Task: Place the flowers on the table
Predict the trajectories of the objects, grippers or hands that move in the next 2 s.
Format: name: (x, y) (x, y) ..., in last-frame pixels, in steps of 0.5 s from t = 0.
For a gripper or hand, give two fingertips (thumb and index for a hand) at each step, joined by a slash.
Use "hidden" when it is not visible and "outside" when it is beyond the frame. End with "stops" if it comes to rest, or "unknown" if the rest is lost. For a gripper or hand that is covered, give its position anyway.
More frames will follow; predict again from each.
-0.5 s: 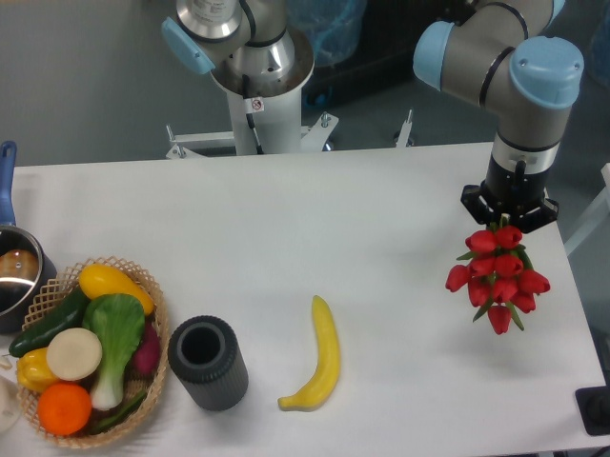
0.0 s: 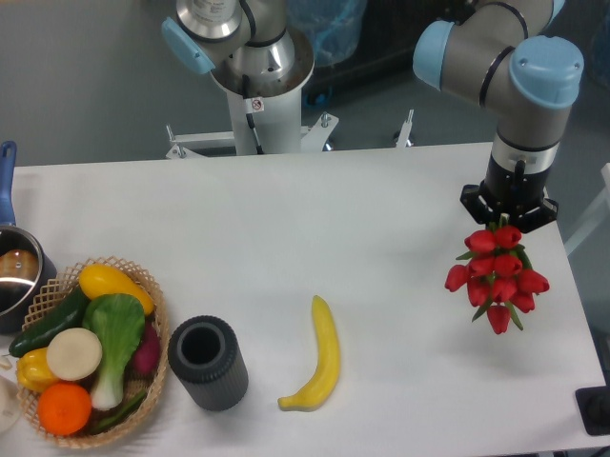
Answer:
bouquet of red tulips: (498, 272) (440, 286) (403, 296) (396, 290) (396, 290)
dark ribbed cylindrical vase: (208, 363) (208, 363) (208, 363) (208, 363) (209, 337)
human hand: outside outside outside (233, 455)/(224, 427) (247, 407)/(235, 379)
gripper: (503, 237)/(498, 236) (449, 253)/(444, 252) (438, 268)/(419, 261) (458, 273)/(409, 254) (499, 253)/(445, 241)

